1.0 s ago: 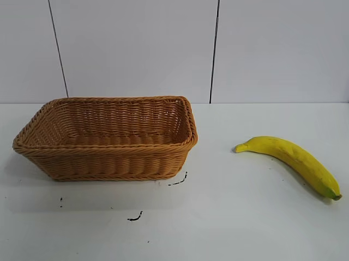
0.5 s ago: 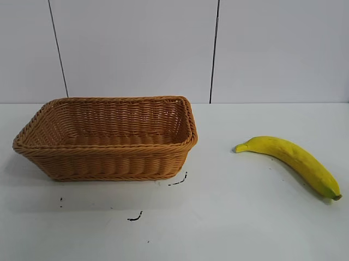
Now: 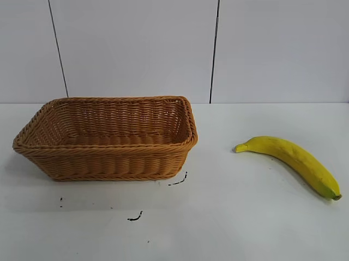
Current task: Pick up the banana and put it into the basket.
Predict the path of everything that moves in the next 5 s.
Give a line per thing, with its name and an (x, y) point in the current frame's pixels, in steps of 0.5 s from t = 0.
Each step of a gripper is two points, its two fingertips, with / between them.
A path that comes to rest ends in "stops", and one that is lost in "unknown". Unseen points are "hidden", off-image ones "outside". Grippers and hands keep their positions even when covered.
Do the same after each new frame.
yellow banana: (296, 160) (296, 160) (296, 160) (296, 160) (296, 160) (296, 160) (293, 160) (306, 123) (306, 76) (260, 44) (160, 47)
black robot gripper: outside (332, 60)/(348, 51) (293, 116)/(341, 107) (270, 151)/(312, 142) (270, 159)/(311, 148) (268, 157)/(310, 147) (282, 165)/(307, 156) (299, 133)/(322, 123) (298, 87)/(324, 78) (251, 55)/(277, 46) (156, 58)/(177, 46)

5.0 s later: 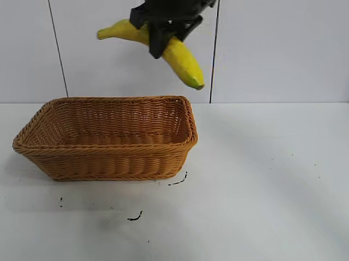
yellow banana: (160, 47) (115, 66) (111, 105) (103, 127) (98, 136) stops
black robot gripper: (156, 58)/(177, 46) (118, 78)/(129, 67) (107, 114)/(122, 104) (100, 117)/(119, 103) (106, 80)/(146, 61) (203, 69)/(248, 63) (275, 61)/(324, 66) (320, 82)/(348, 84) outside outside outside

